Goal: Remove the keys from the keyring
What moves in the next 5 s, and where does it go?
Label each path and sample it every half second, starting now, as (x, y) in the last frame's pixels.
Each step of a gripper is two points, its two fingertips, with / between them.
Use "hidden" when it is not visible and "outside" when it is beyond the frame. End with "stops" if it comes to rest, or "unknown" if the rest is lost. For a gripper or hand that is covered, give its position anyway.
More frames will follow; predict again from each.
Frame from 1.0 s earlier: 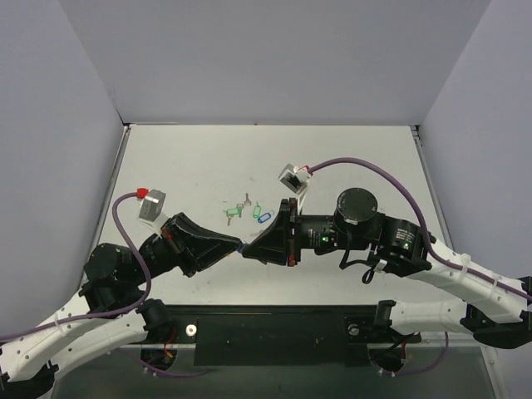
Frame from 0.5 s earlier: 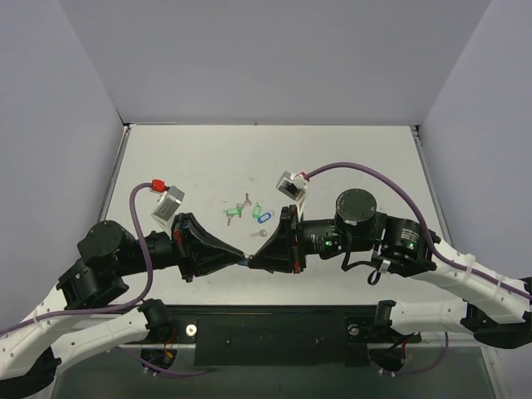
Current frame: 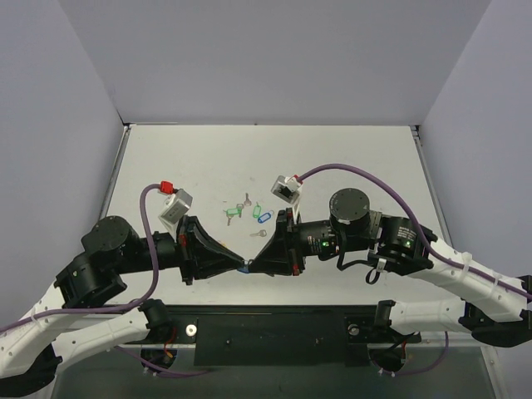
solid blue key tag: (244, 268) (244, 265) (243, 265) (234, 255) (235, 253) (241, 241) (238, 255) (242, 262) (241, 265) (242, 262) (237, 256)
silver key: (252, 263) (251, 261) (250, 254) (244, 245) (244, 245) (244, 245) hidden hidden hidden hidden hidden
robot's left gripper: (244, 262)/(244, 262) (241, 254)/(243, 270) (228, 237)/(228, 255) (230, 230)/(227, 241) (234, 232)/(231, 238) (237, 237)/(237, 237) (242, 243)/(242, 243) (248, 251)/(248, 251) (247, 257)/(247, 257) (246, 251)/(246, 251) (233, 248)/(233, 248)
robot's right gripper: (249, 266)/(250, 265) (248, 263)/(248, 262) (247, 258)/(247, 257) (240, 249)/(241, 247) (240, 248)/(240, 247) (240, 248)/(240, 247) (241, 253)/(242, 251) (245, 261)/(246, 260) (243, 266)/(244, 265) (248, 256)/(250, 255) (268, 230)/(270, 229)

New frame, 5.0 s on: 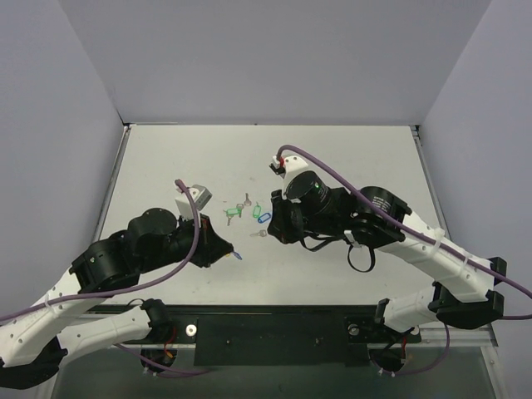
solid blue key tag: (237, 255) (225, 241) (232, 234) (236, 238) stops
silver key: hidden hidden hidden hidden hidden hidden (298, 224) (290, 224) (295, 215) (294, 208) (293, 208)
robot's left gripper: (232, 247)/(232, 247) (223, 231)/(223, 231) (221, 217)/(238, 217) (218, 204)/(242, 204) (179, 220)/(204, 221) (166, 229)/(192, 230) stops
robot's right gripper: (269, 230)/(271, 230) (276, 234)/(278, 233) (290, 234)/(292, 233) (295, 231)/(297, 230) (319, 226)/(321, 226) (312, 229)/(314, 228) (296, 224)/(297, 223) (281, 211)/(294, 209) (274, 206)/(295, 204) (294, 207)/(315, 204) (324, 209)/(353, 209)

